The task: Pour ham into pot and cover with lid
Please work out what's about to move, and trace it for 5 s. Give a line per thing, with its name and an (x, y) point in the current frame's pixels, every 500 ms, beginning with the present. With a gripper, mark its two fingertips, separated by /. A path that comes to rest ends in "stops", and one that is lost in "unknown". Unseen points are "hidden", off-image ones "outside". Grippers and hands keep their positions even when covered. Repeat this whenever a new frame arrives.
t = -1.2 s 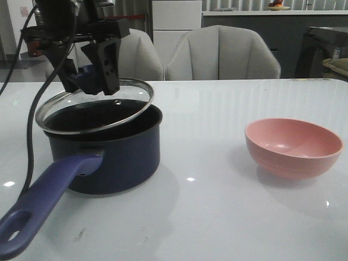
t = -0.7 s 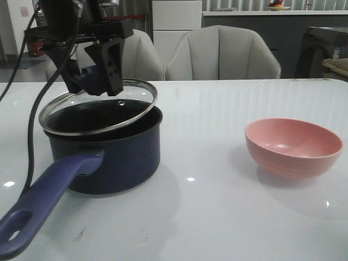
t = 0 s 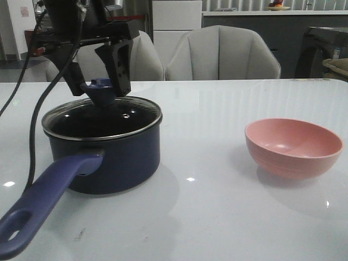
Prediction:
robot's left gripper: (103, 83)/(135, 80) (94, 51)/(125, 47) (2, 31)/(30, 27) outside outside stops

